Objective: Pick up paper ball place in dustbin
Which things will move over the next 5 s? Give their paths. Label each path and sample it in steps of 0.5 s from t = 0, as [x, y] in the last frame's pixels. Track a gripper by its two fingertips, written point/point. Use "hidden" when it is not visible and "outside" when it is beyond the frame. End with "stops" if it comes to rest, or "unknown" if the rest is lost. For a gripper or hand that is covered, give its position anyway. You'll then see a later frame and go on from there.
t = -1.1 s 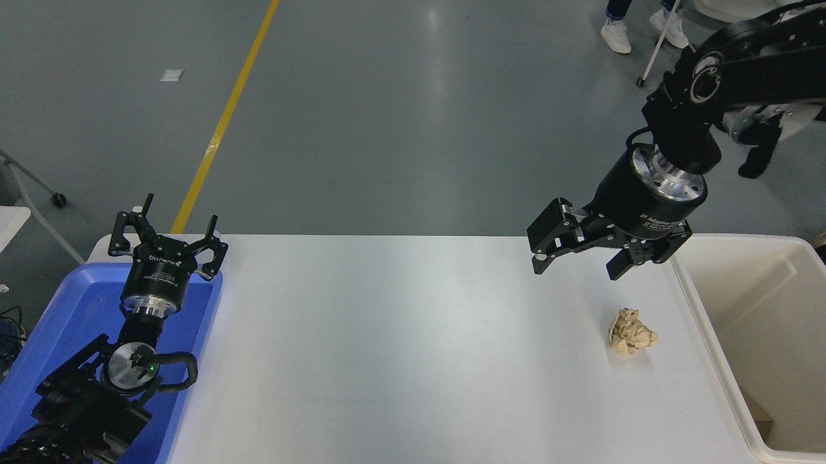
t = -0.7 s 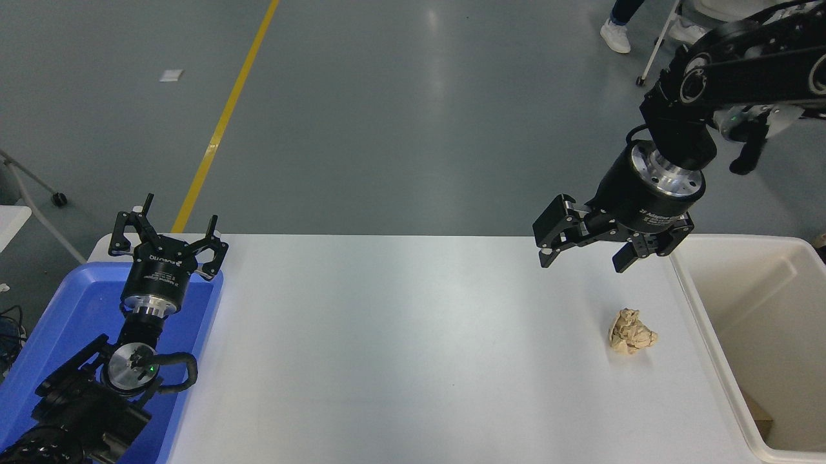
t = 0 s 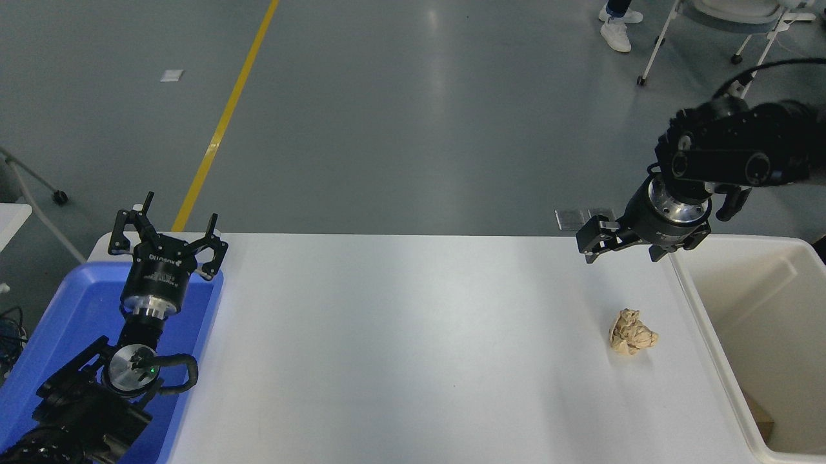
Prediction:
crumpled brown paper ball: [632, 333] [632, 333] [629, 336] [639, 304] [663, 233] [679, 206] [810, 228] hidden [791, 347] [756, 360] hidden
robot's right gripper: [598, 259]/[657, 259] [629, 307]/[684, 312] [629, 329]/[654, 335] [638, 320]/[638, 320] [663, 230]/[663, 230] [670, 200]/[670, 200] outside outside [776, 338]/outside [752, 337]/[811, 361] [731, 284]/[792, 293]

